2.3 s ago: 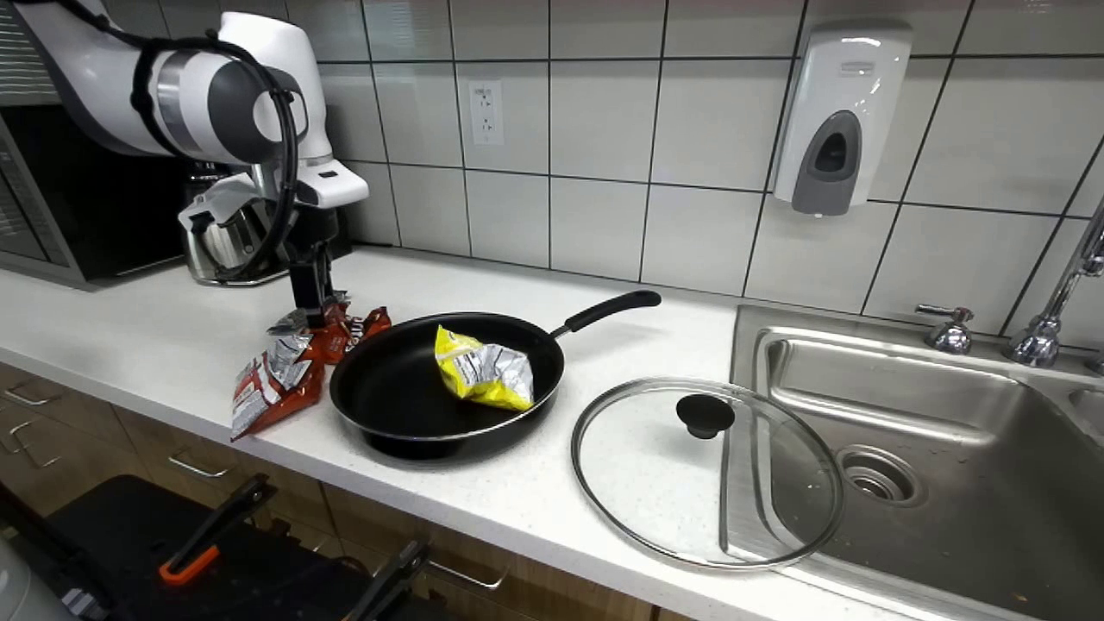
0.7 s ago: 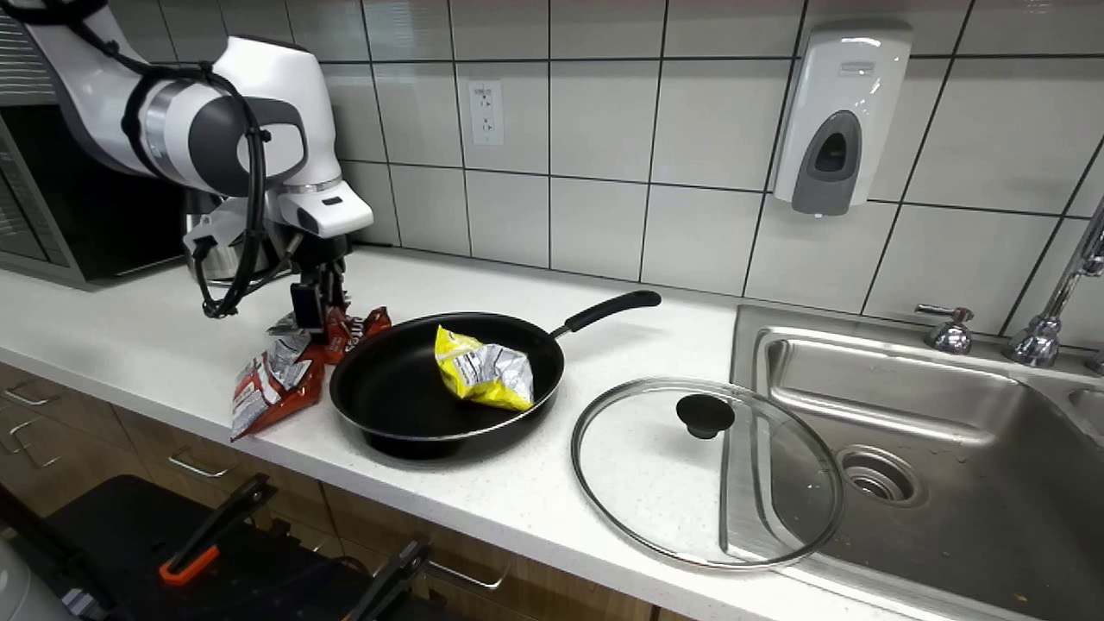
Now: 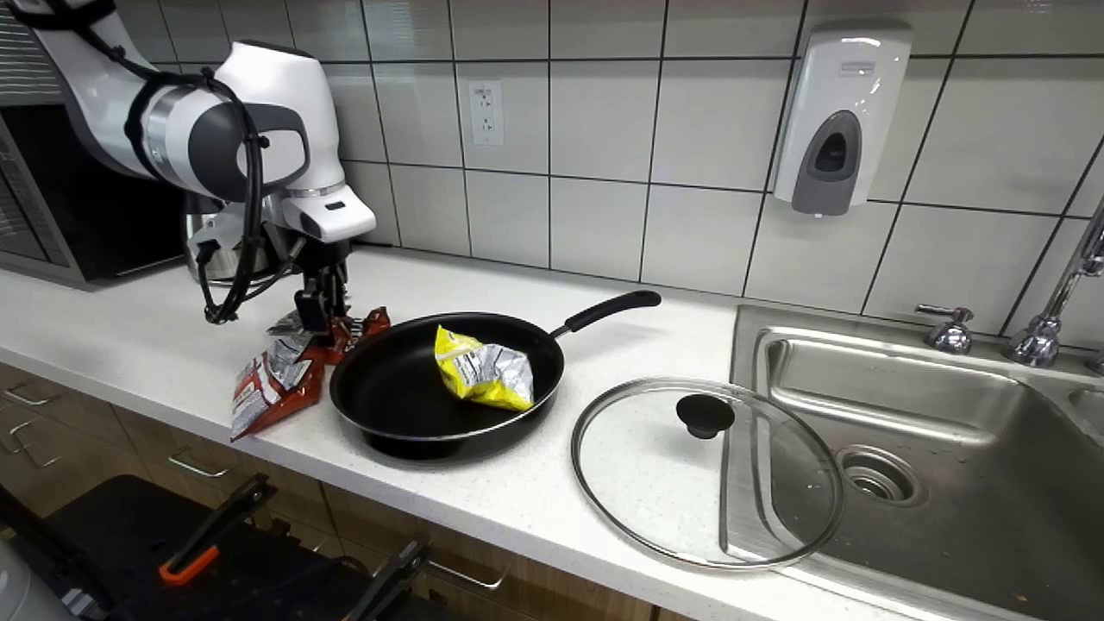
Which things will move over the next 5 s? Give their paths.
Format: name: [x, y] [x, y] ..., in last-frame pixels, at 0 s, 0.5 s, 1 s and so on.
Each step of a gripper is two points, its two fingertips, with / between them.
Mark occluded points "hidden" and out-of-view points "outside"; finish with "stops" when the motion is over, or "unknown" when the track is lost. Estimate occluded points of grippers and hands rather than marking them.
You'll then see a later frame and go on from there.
red Doritos chip bag: [345, 340] [345, 340] [346, 339] [349, 334] [357, 313] [362, 289] [361, 273] [359, 280] [371, 290] [397, 300] [417, 319]
gripper: [329, 343]/[336, 315] [333, 337]/[335, 330] [335, 334]/[335, 334] [339, 328]/[339, 327] [353, 307]/[353, 306] [361, 279]/[361, 279] [359, 262]/[359, 262] [351, 271]/[351, 271] [365, 281]/[365, 281] [393, 287]/[393, 287] [414, 307]/[414, 306]

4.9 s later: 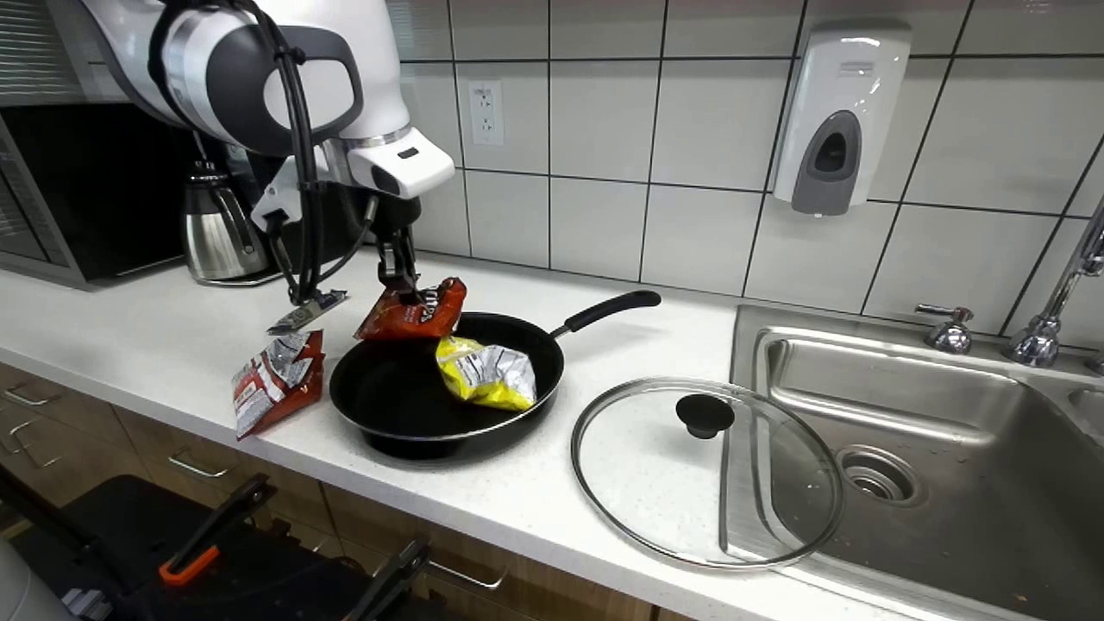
red Doritos chip bag: [414, 314] [425, 333] [436, 353] [447, 371] [442, 375] [438, 380] [432, 384] stops
yellow chip bag: [486, 373] [483, 380] [479, 388] [476, 395] stops
gripper: [410, 301]/[410, 301] [427, 322]/[427, 321] [447, 350]/[447, 350] [454, 362]/[454, 361] [455, 367]/[456, 356] [461, 372]/[460, 334] [469, 363]/[464, 318] [457, 338]/[444, 296] [414, 306]/[398, 270] [332, 291]/[314, 261] [279, 291]/[252, 265]

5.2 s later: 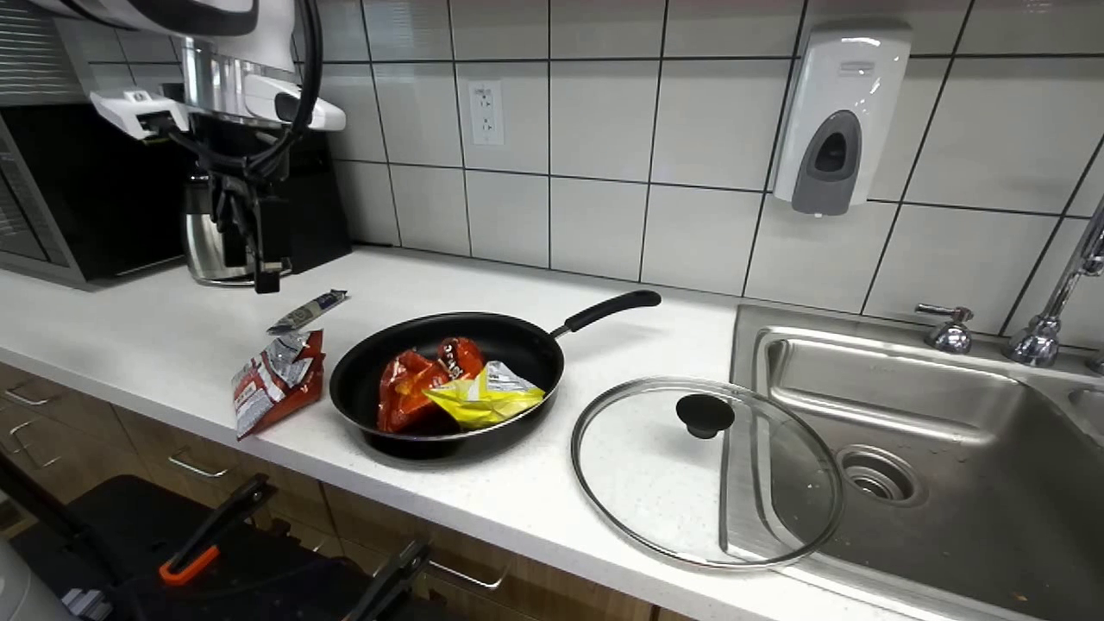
gripper: [272, 290]/[237, 266] [267, 302]/[219, 287] [258, 316]/[198, 305] [267, 326]/[194, 321] [276, 343]/[196, 342] [273, 358]/[190, 357] [276, 361]/[194, 360] [284, 361]/[204, 360] [272, 368]/[222, 368] [251, 368]/[248, 368] [256, 360]/[255, 360]

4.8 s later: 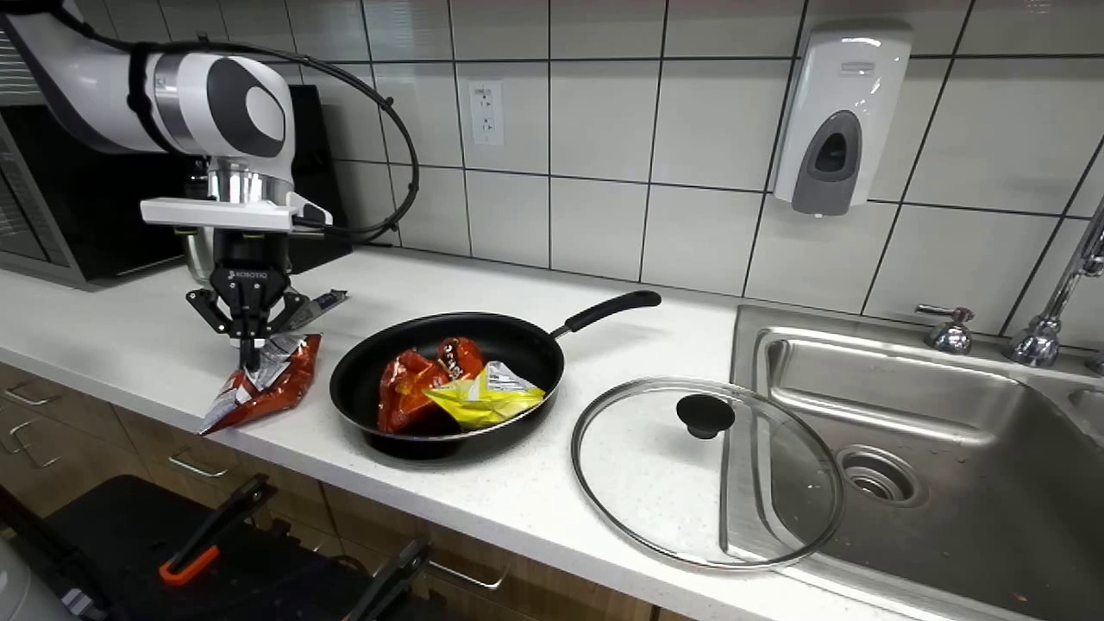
red Doritos chip bag: [428, 383] [428, 383] [428, 383] [428, 383] [428, 383] [428, 383] [428, 383] [428, 383] [426, 383] [413, 383] [397, 379]
red and silver chip bag: [266, 383] [288, 355] [307, 319] [342, 300] [377, 280] [416, 276] [454, 282] [485, 293] [486, 316] [477, 339] [461, 345]
gripper: [252, 367]/[251, 367] [270, 340]/[269, 340] [289, 307]/[288, 307] [319, 280]/[318, 280] [357, 266]/[356, 266] [392, 259]/[392, 259] [436, 270]/[435, 270] [464, 282]/[463, 282] [465, 304]/[464, 304] [460, 333]/[459, 333] [441, 339]/[440, 339]

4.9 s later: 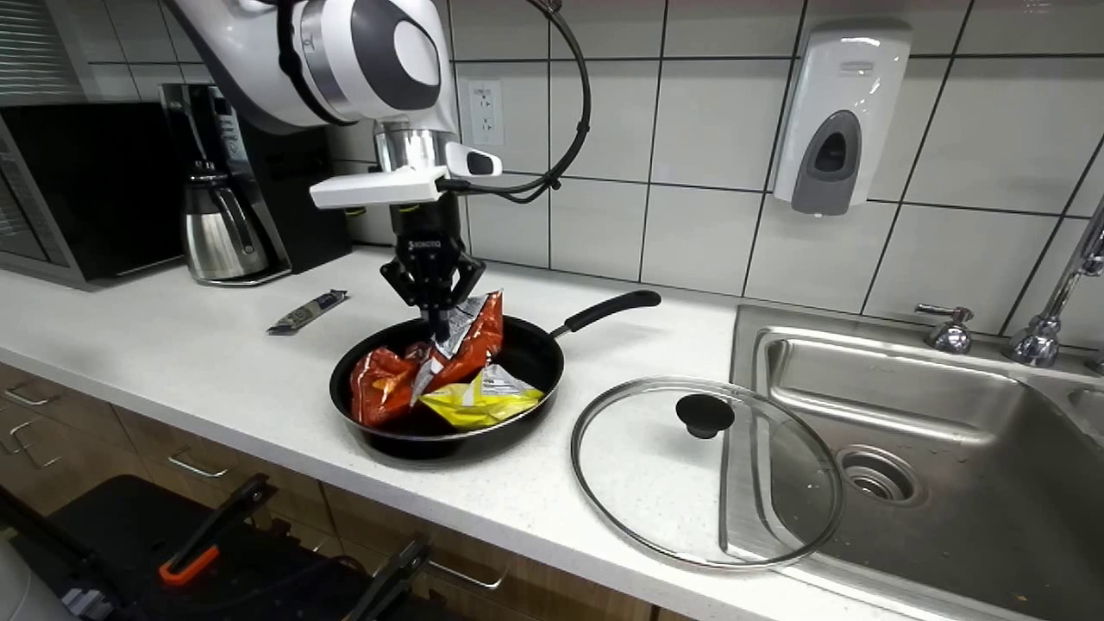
gripper: [442, 339]/[441, 339] [441, 342]/[440, 342] [450, 349]/[449, 349] [454, 353]/[443, 350] [470, 343]/[429, 331] [474, 323]/[421, 308] [499, 314]/[445, 300] [521, 318]/[469, 301] [519, 320]/[468, 302] [519, 322]/[468, 304] [541, 323]/[493, 301]

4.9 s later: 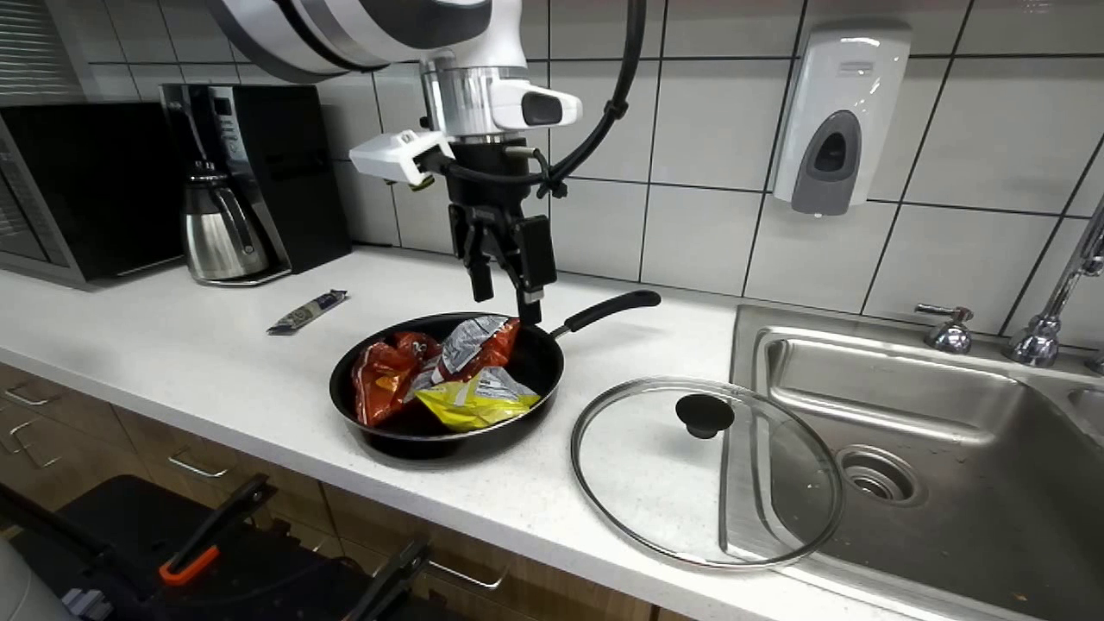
gripper: [532, 322]/[484, 301] [570, 326]/[523, 300] [627, 337]/[579, 304] [675, 362]/[630, 323] [703, 393]/[662, 349] [714, 416]/[679, 368] [713, 430]/[681, 382] [713, 446]/[684, 397] [715, 448]/[690, 405] [714, 444]/[694, 411] [726, 433]/[703, 400]

